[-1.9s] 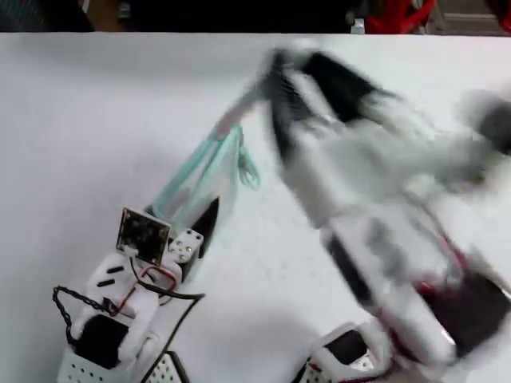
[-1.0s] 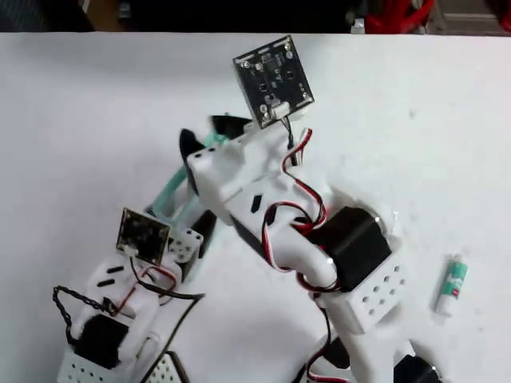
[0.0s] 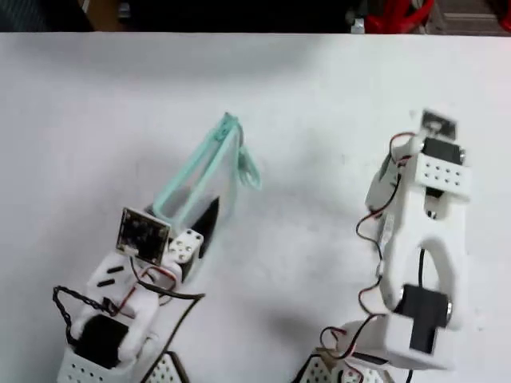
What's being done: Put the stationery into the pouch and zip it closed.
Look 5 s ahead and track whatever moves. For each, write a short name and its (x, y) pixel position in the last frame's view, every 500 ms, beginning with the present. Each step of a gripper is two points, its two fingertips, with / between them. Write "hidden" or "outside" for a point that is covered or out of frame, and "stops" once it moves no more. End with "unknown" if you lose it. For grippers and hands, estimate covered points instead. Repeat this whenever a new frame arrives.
small white eraser: (387, 232) (383, 234) (383, 200) (338, 134) (190, 127) (175, 147) (174, 148) hidden hidden hidden hidden
left gripper: (190, 188)/(219, 196) (190, 188)/(219, 196) (190, 188)/(219, 196) (190, 190)/(221, 200) (190, 198)/(226, 213) (185, 197)/(222, 208) stops
right gripper: (378, 209)/(415, 207) (375, 225)/(399, 227) (377, 198)/(394, 201) (328, 148)/(349, 145) (183, 139)/(204, 126) (168, 160)/(189, 147) (187, 164)/(208, 154) (281, 189)/(310, 187) (376, 213)/(412, 221) (435, 242)/(472, 257) (443, 262)/(472, 279)

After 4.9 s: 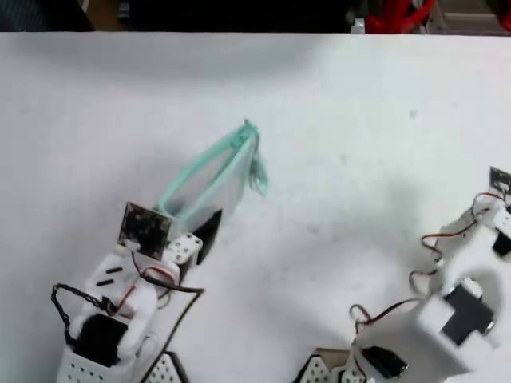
clear zip pouch with teal trim: (210, 186) (210, 186) (210, 186) (210, 186) (210, 186) (210, 186) (210, 186) (218, 197) (226, 208) (235, 219) (231, 213)
green and white glue stick: hidden (460, 227) (365, 185) (234, 145) (183, 148) (184, 164) hidden hidden hidden hidden hidden
left gripper: (185, 197)/(222, 208) (185, 197)/(222, 208) (185, 197)/(222, 208) (185, 197)/(222, 208) (185, 197)/(222, 208) (185, 197)/(222, 208) (185, 197)/(222, 208) (191, 207)/(220, 221) (197, 218)/(219, 233) (204, 228)/(217, 246) (204, 222)/(217, 236)
right gripper: (441, 271)/(471, 289) (452, 226)/(476, 239) (358, 158)/(386, 161) (218, 121)/(251, 113) (162, 130)/(193, 117) (167, 146)/(204, 129) (259, 118)/(311, 103) (259, 144)/(307, 118) (260, 170)/(304, 134) (260, 196)/(301, 149) (266, 188)/(295, 154)

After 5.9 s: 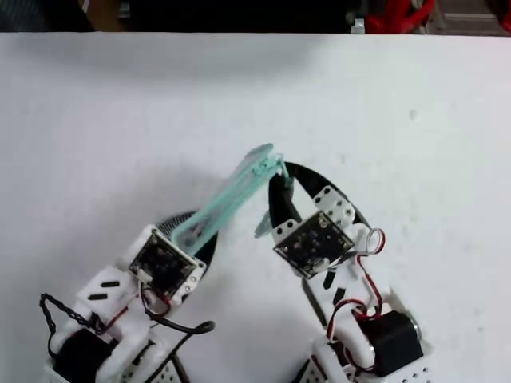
right gripper: (276, 174)/(284, 163) (237, 191)/(244, 180) (198, 208)/(204, 198) (210, 213)/(225, 196) (241, 184)/(283, 157) (239, 168)/(261, 158) (235, 175)/(246, 169) (215, 206)/(224, 199) (188, 249)/(194, 241) (177, 274)/(181, 247) (193, 267)/(194, 195)

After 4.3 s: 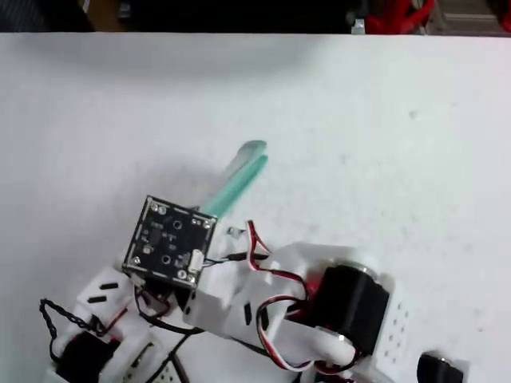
clear zip pouch with teal trim: (217, 203) (217, 201) (217, 200) (225, 197) (240, 181) (237, 186) (234, 188) (233, 192) (233, 199) (206, 174) (188, 144)
left gripper: (200, 207)/(211, 215) (200, 208)/(211, 216) (200, 209)/(211, 217) (190, 208)/(212, 220) (151, 200)/(201, 218) (146, 178)/(191, 190) (142, 168)/(161, 174) (129, 164)/(139, 166) (111, 166)/(122, 165) (77, 189)/(124, 168) (68, 186)/(109, 161)
right gripper: (170, 277)/(176, 268) (186, 270)/(189, 216) (203, 262)/(202, 164) (216, 239)/(216, 170) (224, 191)/(229, 179) (213, 203)/(218, 192) (209, 207)/(214, 196) (208, 213)/(213, 201) (210, 219)/(215, 207) (168, 144)/(177, 133) (184, 85)/(200, 81)

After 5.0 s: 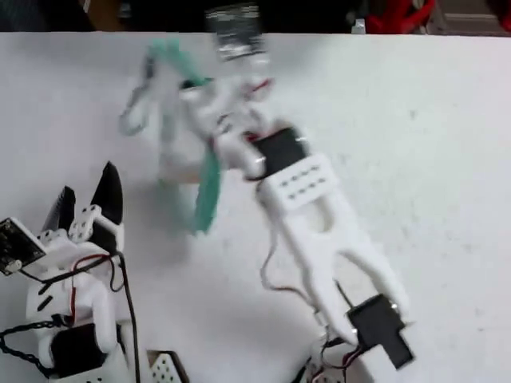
clear zip pouch with teal trim: (188, 144) (284, 169) (281, 209) stops
tan pen: (185, 179) (256, 184) (252, 207) stops
small white eraser: hidden (248, 168) (249, 188) stops
green and white glue stick: (168, 134) (274, 150) (277, 180) stops
left gripper: (68, 186)/(109, 161) (68, 186)/(109, 161) (74, 184)/(117, 164) (86, 178)/(100, 176) (72, 196)/(77, 196) (67, 233)/(73, 233) (107, 213)/(111, 214) (143, 214)/(148, 215) (148, 229)/(153, 231) (147, 243)/(152, 245) (148, 243)/(152, 245)
right gripper: (184, 85)/(200, 81) (345, 142)/(357, 141) (307, 226)/(345, 199) (329, 189)/(362, 168) (333, 191)/(356, 185) (344, 245)/(352, 240) (324, 236)/(330, 232) (328, 198)/(334, 196) (327, 225)/(333, 224) (323, 262)/(330, 260) (323, 262)/(329, 261)

